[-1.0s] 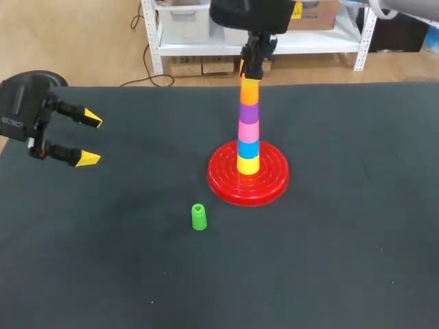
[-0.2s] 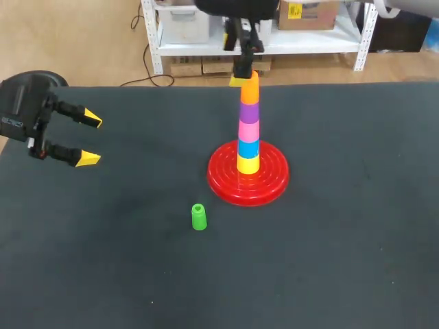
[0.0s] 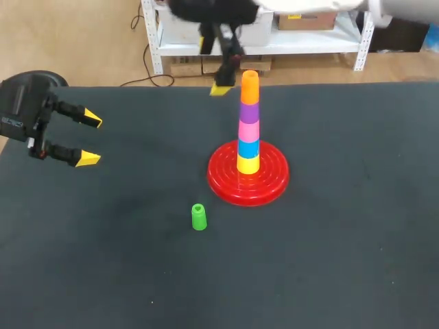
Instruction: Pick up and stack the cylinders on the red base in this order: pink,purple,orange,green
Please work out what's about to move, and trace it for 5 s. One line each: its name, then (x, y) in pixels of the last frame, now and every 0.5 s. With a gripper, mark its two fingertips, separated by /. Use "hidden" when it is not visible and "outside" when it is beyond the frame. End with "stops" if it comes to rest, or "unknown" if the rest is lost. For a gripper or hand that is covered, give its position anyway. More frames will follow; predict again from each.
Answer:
green cylinder: (199, 217) (199, 217) (199, 217) (199, 217) (199, 217) (199, 217) (199, 216) (200, 215) (200, 175) (204, 95) (228, 75)
right gripper: (214, 95)/(202, 54) (197, 169)/(180, 130) (200, 214)/(185, 178) (201, 224)/(187, 189) (201, 231)/(189, 197) (201, 232)/(189, 199) (200, 225)/(193, 206) (200, 222)/(195, 210) (200, 182)/(195, 169) (206, 105)/(201, 88) (230, 85)/(225, 67)

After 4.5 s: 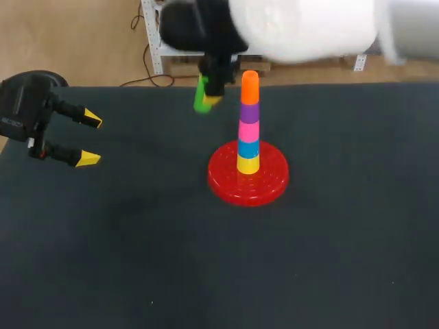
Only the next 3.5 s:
green cylinder: (204, 95) (228, 75) (252, 55) (251, 58) (251, 61) (250, 64) (249, 67) (248, 69)
right gripper: (206, 105)/(201, 88) (230, 85)/(225, 67) (254, 64)/(250, 47) (253, 67)/(249, 50) (253, 70)/(249, 53) (252, 73)/(247, 56) (250, 76)/(246, 60) (250, 78)/(245, 62)

